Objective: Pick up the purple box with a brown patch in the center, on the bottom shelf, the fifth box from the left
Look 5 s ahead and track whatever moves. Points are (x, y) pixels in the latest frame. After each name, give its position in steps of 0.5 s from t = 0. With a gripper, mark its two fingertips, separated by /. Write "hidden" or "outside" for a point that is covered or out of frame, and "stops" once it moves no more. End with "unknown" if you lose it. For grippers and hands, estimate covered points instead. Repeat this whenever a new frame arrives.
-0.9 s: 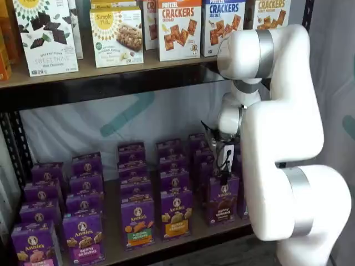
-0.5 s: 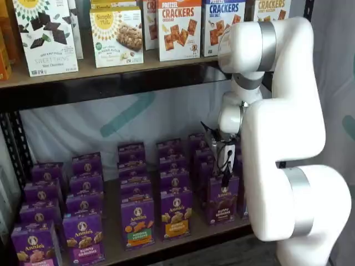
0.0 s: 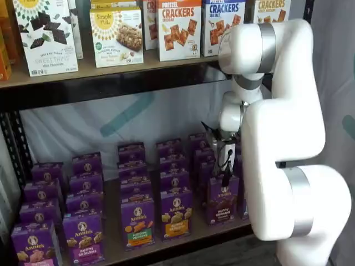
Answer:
robot gripper: (225, 186)/(220, 176) (225, 183)/(220, 175) (226, 187)/(220, 178) (227, 191)/(221, 181) (227, 193)/(221, 183) (227, 194)/(221, 185) (226, 194)/(221, 186) stops

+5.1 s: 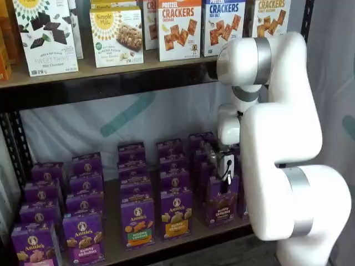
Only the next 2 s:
purple chocolate Bunny Grahams box: (222, 201) (220, 203) (218, 217) (217, 227) (216, 229)
robot gripper: (224, 193)/(221, 187) (223, 194)/(220, 189) (221, 208)/(218, 202) (219, 218)/(217, 212) (219, 220)/(216, 213)

